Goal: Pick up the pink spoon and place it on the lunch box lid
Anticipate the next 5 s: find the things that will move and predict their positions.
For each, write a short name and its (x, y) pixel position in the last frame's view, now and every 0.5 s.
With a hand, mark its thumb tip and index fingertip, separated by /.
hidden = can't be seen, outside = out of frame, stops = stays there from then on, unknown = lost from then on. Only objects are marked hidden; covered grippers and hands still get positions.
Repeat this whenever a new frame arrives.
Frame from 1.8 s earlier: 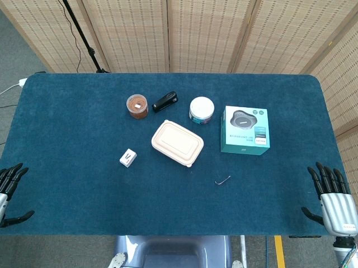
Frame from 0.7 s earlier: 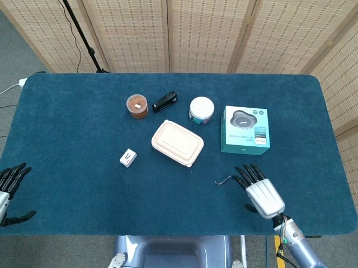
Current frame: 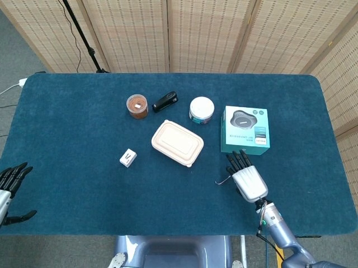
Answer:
pink spoon: (223, 181) (223, 181) (223, 181) (223, 181) (223, 181) (223, 181) (223, 182) (224, 182) (222, 180) (210, 167) (193, 151)
right robot hand: (237, 189)/(227, 168) (229, 183)/(220, 169) (226, 181)/(219, 169) (225, 180)/(219, 170) (227, 180)/(221, 171) (228, 179)/(223, 171) (229, 180)/(224, 171) (229, 180)/(225, 172) (228, 177)/(223, 170) (217, 164)/(211, 156) (198, 149)/(193, 142)

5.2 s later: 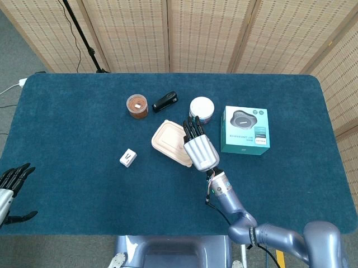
left robot hand: (37, 212)/(35, 167) (37, 210)/(34, 166) (37, 210)/(34, 166) (39, 210)/(37, 166) (50, 206)/(50, 161) (83, 195)/(84, 147) (121, 181)/(123, 142) (159, 177)/(163, 145) (177, 168)/(179, 138) (184, 165)/(187, 137) (185, 166)/(186, 140)
right robot hand: (191, 144)/(185, 137) (194, 140)/(189, 133) (192, 141)/(184, 127) (198, 142)/(188, 115) (235, 150)/(224, 115) (275, 173)/(274, 135) (293, 197)/(301, 157) (305, 196)/(319, 156) (311, 193)/(329, 152) (313, 192)/(332, 151) (313, 192)/(334, 151)

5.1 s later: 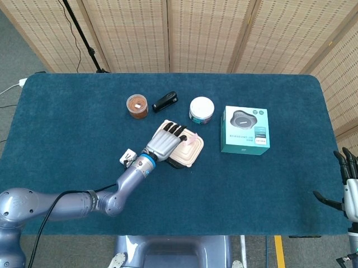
robot's left hand: (183, 149) (187, 150) (185, 151) (183, 152) (182, 154) (180, 152) (181, 153) (183, 156) (182, 154) (181, 152) (185, 157)

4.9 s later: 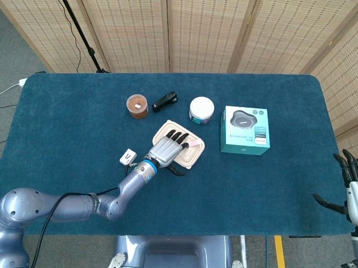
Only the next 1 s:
left robot hand: (186, 174)/(188, 147) (185, 170)/(186, 145) (173, 161)/(178, 124)

